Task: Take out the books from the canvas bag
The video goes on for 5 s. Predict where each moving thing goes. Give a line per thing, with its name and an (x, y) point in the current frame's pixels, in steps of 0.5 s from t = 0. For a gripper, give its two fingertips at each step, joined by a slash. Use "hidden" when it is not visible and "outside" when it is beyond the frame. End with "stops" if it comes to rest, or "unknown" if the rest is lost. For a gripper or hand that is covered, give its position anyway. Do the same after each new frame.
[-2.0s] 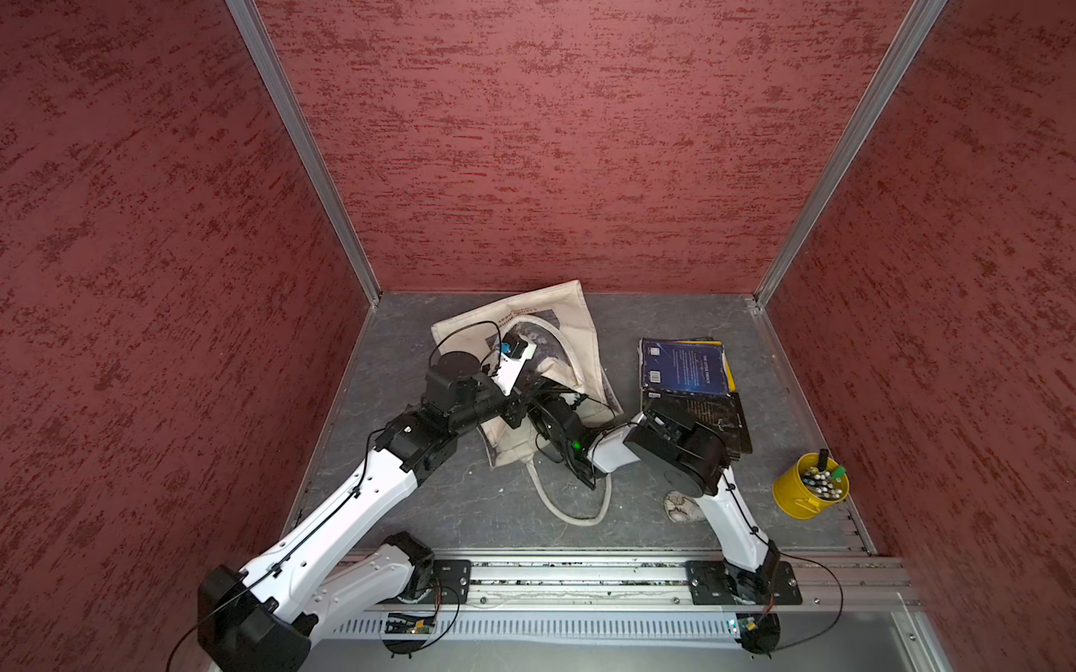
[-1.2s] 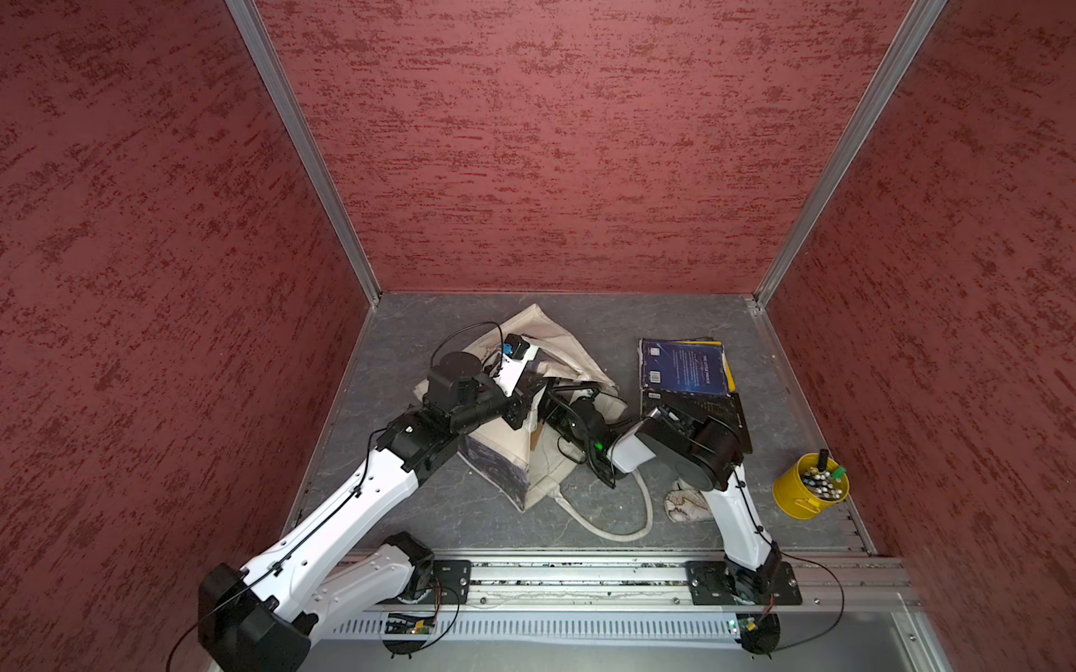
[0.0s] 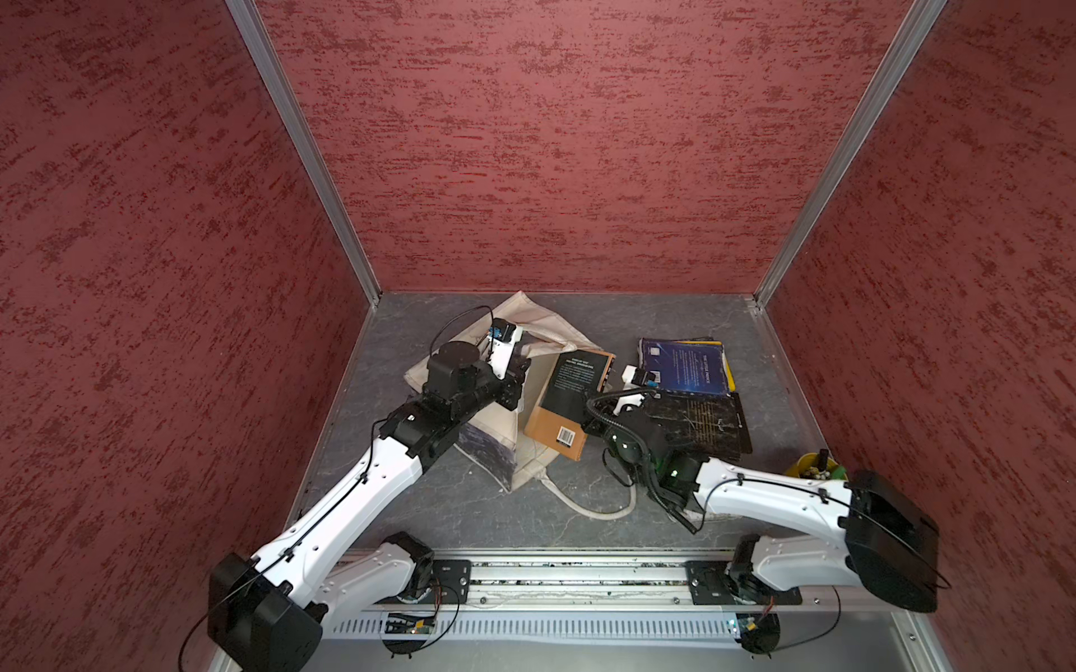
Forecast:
black and orange book: (568, 402) (619, 385) (669, 369) (686, 361) (691, 356) (689, 366) (686, 371) (684, 381) stops
robot's right gripper: (582, 390)/(586, 391) (624, 382)/(628, 384) (687, 368)/(690, 371) (696, 354)/(698, 358) (705, 356)/(706, 359) (705, 368)/(704, 374) (706, 349)/(702, 381) (701, 364)/(700, 399) (692, 362)/(693, 400) (690, 372)/(692, 410) (630, 378)/(646, 404)

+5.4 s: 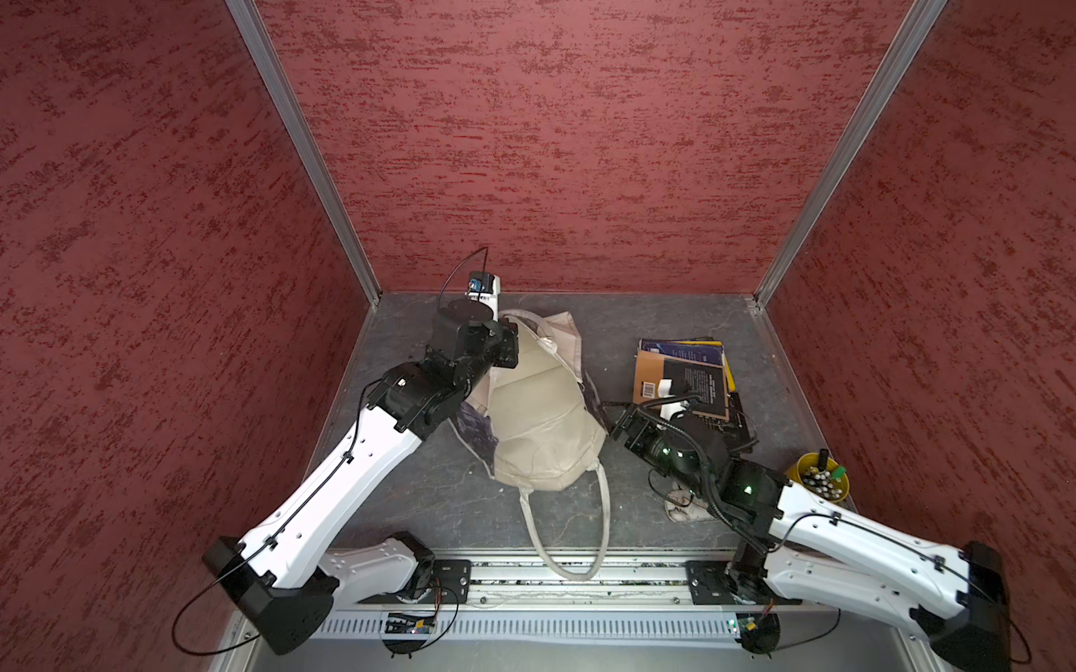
beige canvas bag: (530, 405) (518, 382) (523, 375) (518, 373) (515, 377) (518, 398) (519, 393) (522, 364) (545, 361) stops
robot's left gripper: (505, 322)/(506, 322) (487, 289)/(488, 289) (489, 292)/(490, 292) (480, 295)/(481, 295) (480, 297)/(481, 296) (478, 317)/(487, 315) (431, 307)/(484, 298) (390, 332)/(446, 322) (399, 363)/(452, 353) (408, 379)/(460, 369) (394, 381)/(443, 365)
robot's right gripper: (598, 408)/(622, 425) (557, 458)/(583, 471) (535, 462)/(559, 479) (566, 441)/(582, 460) (560, 428)/(575, 443) (557, 418)/(557, 418) (546, 388)/(546, 388) (536, 351)/(537, 351) (557, 354)/(558, 354) (565, 341)/(597, 345) (615, 338)/(655, 336)

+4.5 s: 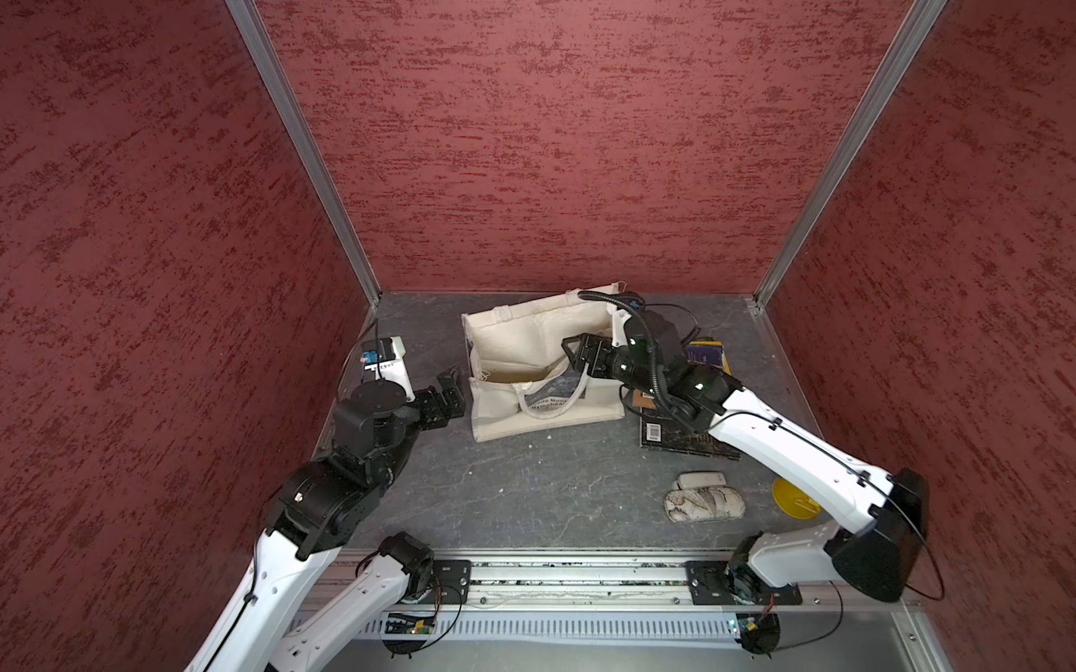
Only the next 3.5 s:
robot's left gripper: (408, 378)/(459, 368) (397, 380)/(446, 365) (385, 408)/(429, 389) (394, 400)/(436, 382) (391, 395)/(431, 380) (419, 384)/(457, 378) (419, 373)/(458, 370) (418, 373)/(458, 370)
robot's right gripper: (564, 343)/(593, 347) (609, 338)/(649, 336) (699, 360)/(746, 372) (730, 361)/(774, 377) (719, 376)/(761, 388) (717, 372)/(759, 383) (719, 375)/(762, 387) (711, 370)/(753, 379)

